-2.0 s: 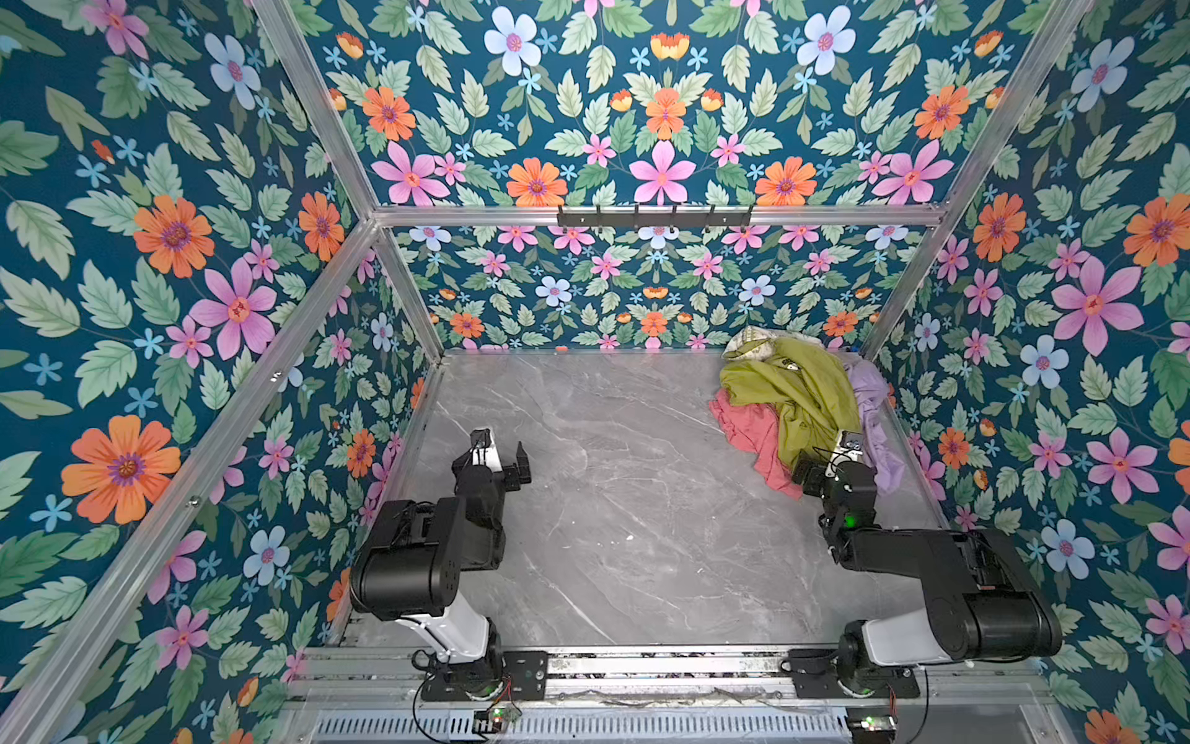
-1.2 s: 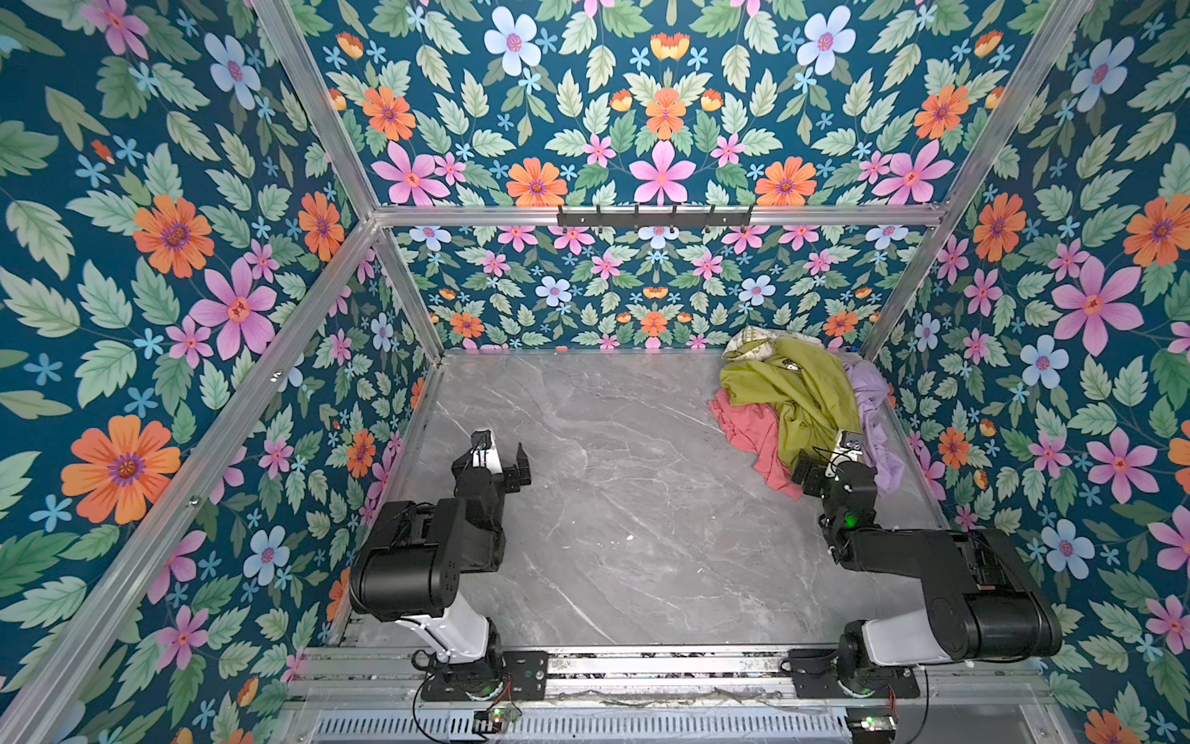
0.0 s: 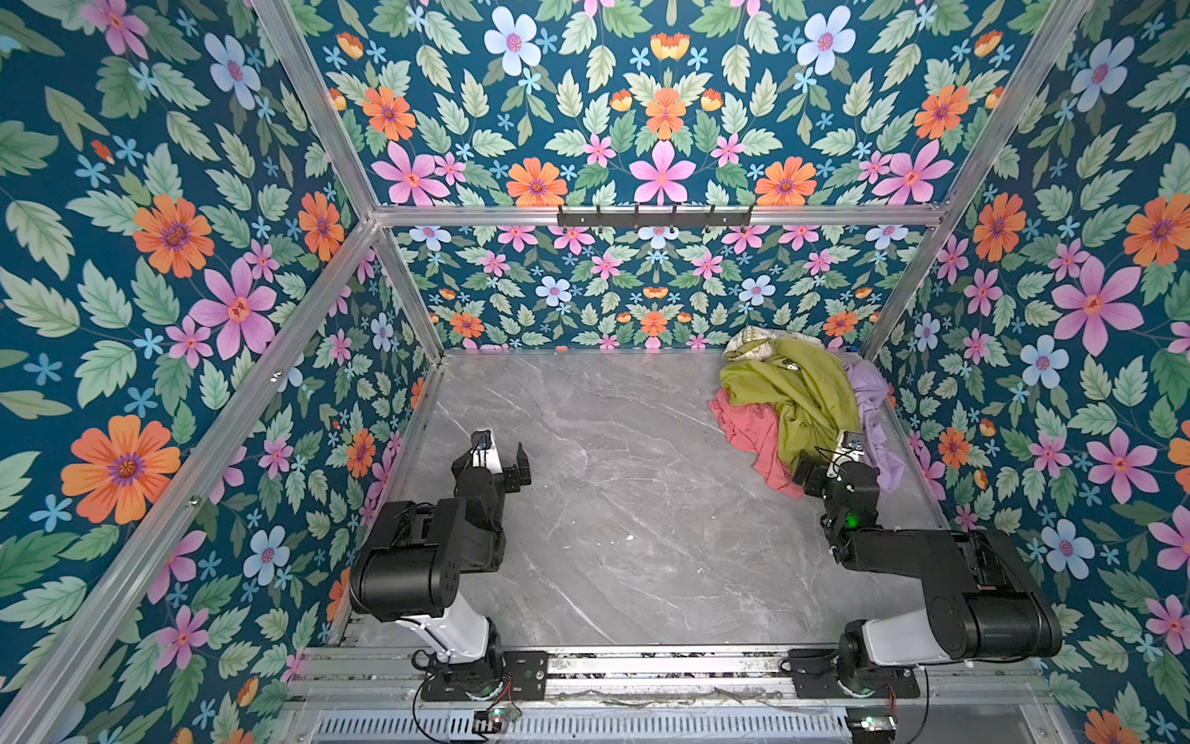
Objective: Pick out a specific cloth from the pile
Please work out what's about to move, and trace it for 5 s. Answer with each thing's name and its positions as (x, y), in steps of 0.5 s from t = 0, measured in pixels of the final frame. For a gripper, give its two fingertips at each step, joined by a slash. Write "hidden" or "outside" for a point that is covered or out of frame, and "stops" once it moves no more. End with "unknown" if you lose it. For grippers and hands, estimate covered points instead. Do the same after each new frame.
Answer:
robot's left gripper: (473, 451)/(518, 447) (461, 439)/(508, 430) (477, 410)/(521, 397) (578, 404)/(613, 400) (647, 406)/(675, 404) (680, 410)/(703, 407) (700, 417)/(718, 414) (704, 427)/(720, 423) (709, 423)/(722, 419) (715, 421)/(722, 417) (719, 421)/(727, 417)
robot's right gripper: (803, 453)/(849, 463) (811, 428)/(860, 438) (791, 421)/(834, 437) (774, 421)/(815, 434) (763, 421)/(801, 434) stops

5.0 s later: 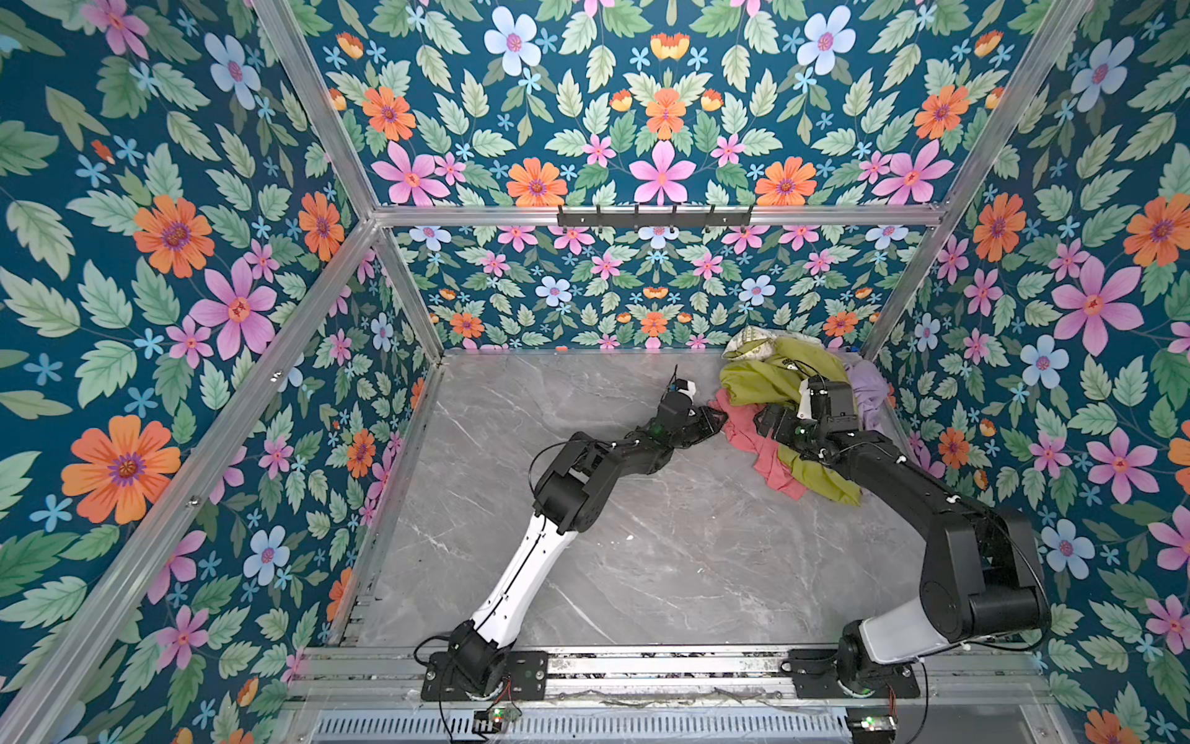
robot's left gripper: (719, 421)/(727, 417) (722, 419)/(729, 415) (725, 418)/(732, 414) (728, 418)/(728, 417) (725, 414)/(726, 414) (731, 402)/(732, 402) (739, 385)/(739, 385) (738, 378)/(739, 378) (737, 375)/(737, 375) (733, 369)/(734, 368) (732, 362)/(733, 362)

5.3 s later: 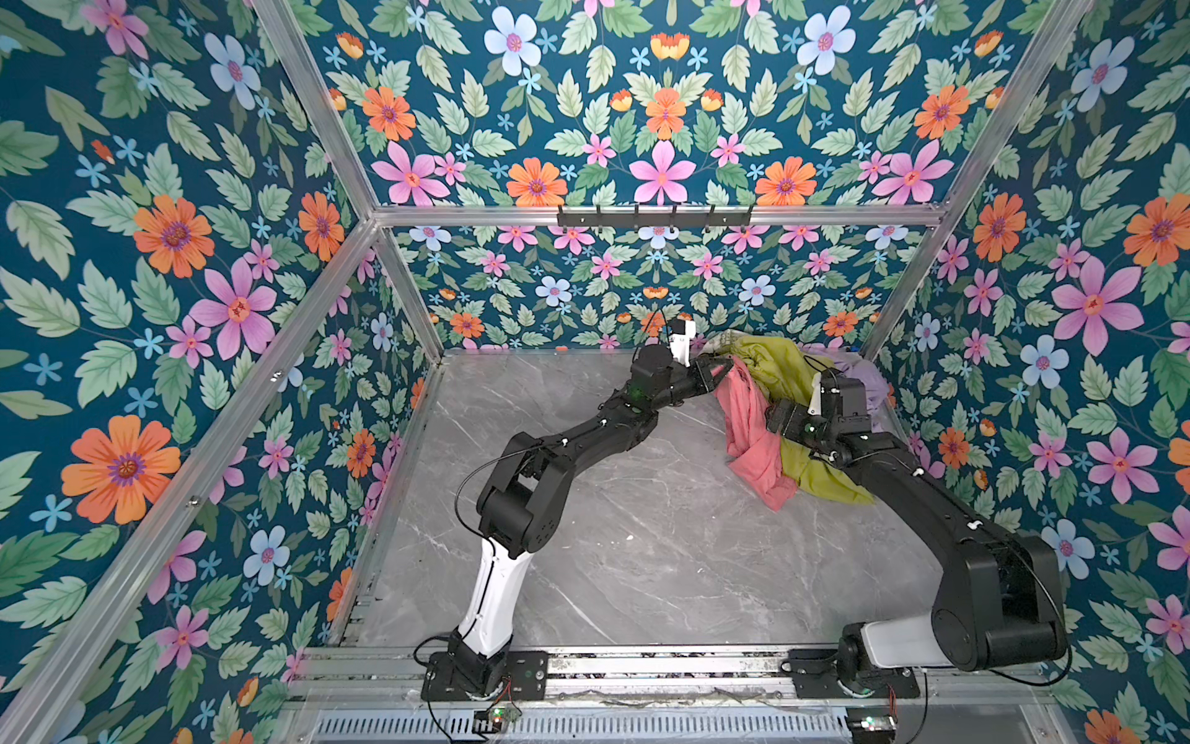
pink cloth: (753, 432) (750, 428) (744, 423) (739, 418) (729, 414) (720, 411) (718, 410) (715, 406) (705, 400) (687, 399) (678, 403)
robot's left gripper: (731, 363)/(732, 363) (725, 361)/(725, 360) (721, 352)/(722, 352) (718, 345)/(718, 345) (713, 340)/(714, 340) (705, 334)/(705, 334) (700, 332)/(701, 332) (700, 321)/(700, 320) (695, 307)/(696, 307) (689, 295)/(689, 295) (689, 288)/(690, 288)
robot's right gripper: (767, 411)/(807, 427) (768, 412)/(808, 428) (769, 411)/(809, 427) (769, 410)/(810, 426) (771, 409)/(811, 425) (771, 409)/(812, 425) (772, 409)/(812, 425) (771, 420)/(811, 435) (773, 422)/(813, 437) (773, 423)/(811, 438) (740, 416)/(772, 423)

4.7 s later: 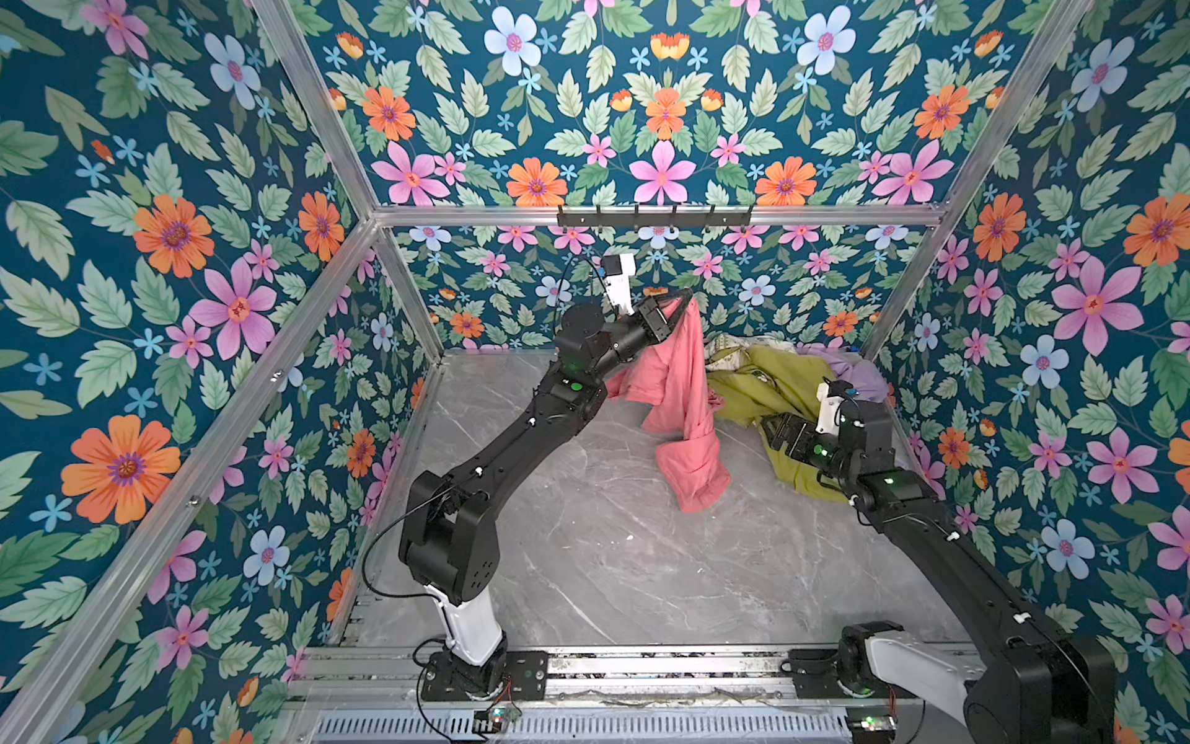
pink cloth: (677, 402) (679, 404) (679, 402) (677, 400) (673, 394) (675, 392) (671, 392) (667, 389) (642, 400) (622, 418) (627, 427)
robot's left gripper: (689, 292)/(689, 292) (690, 289)/(690, 289) (689, 288)/(690, 288) (688, 288)/(689, 288) (680, 289)/(681, 289) (661, 281)/(662, 280) (640, 270)/(640, 269) (618, 274)/(618, 273) (589, 276)/(590, 276) (551, 283)/(552, 283) (581, 306)/(583, 306)
robot's right gripper: (763, 420)/(797, 434) (714, 409)/(746, 411) (691, 403)/(717, 401) (679, 407)/(699, 404) (690, 399)/(692, 398) (698, 376)/(700, 375) (697, 358)/(699, 358) (691, 352)/(693, 351) (674, 363)/(675, 361) (660, 379)/(662, 377) (671, 371)/(672, 370)

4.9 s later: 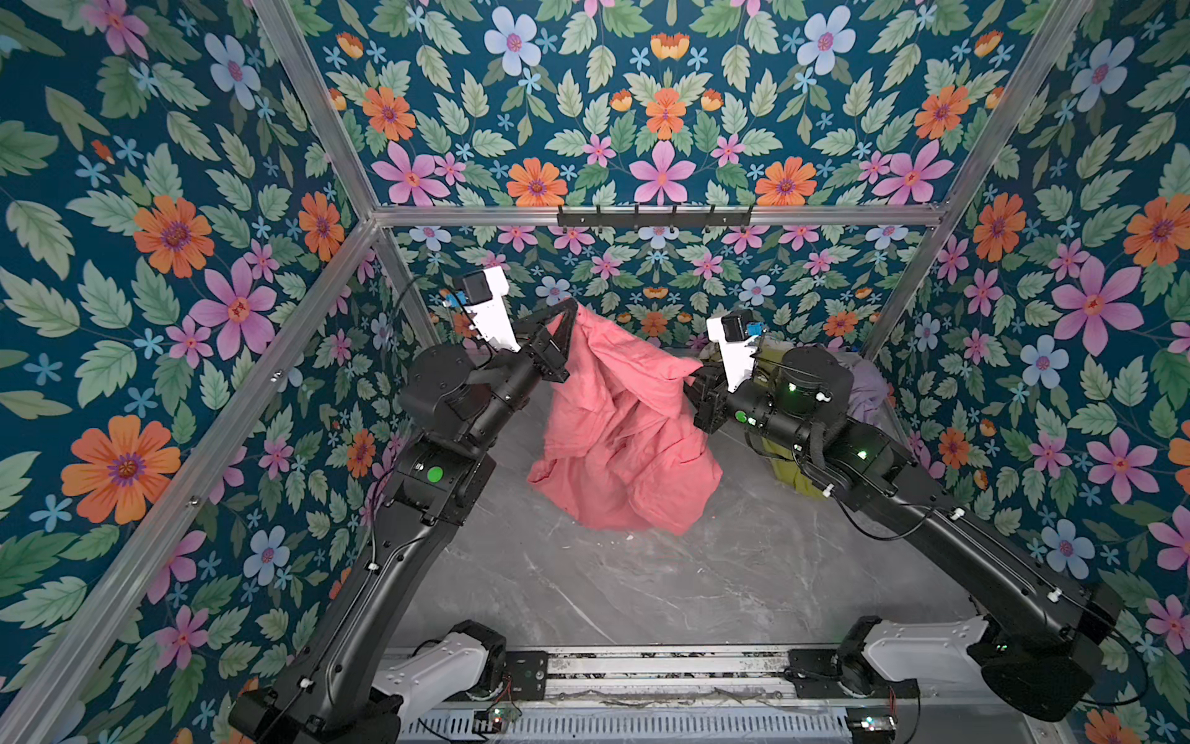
pink cloth: (623, 428) (642, 423) (651, 428) (660, 456) (658, 465) (656, 465) (650, 468) (627, 471) (608, 476) (600, 475) (599, 474)
robot's left gripper: (577, 304)/(578, 304) (590, 323)/(591, 323) (587, 350)/(588, 350) (591, 405)/(592, 405) (594, 450)/(595, 450) (588, 469)/(603, 464) (568, 447)/(602, 438) (563, 448)/(597, 438) (550, 443)/(584, 433) (482, 465)/(523, 457) (454, 465)/(491, 456)
robot's right gripper: (669, 369)/(671, 368) (683, 375)/(685, 375) (678, 392)/(680, 392) (690, 418)/(692, 418) (700, 455)/(702, 454) (696, 465)/(713, 463) (691, 445)/(728, 452) (651, 459)/(684, 470) (624, 455)/(657, 461) (714, 473)/(758, 463) (783, 469)/(830, 469)

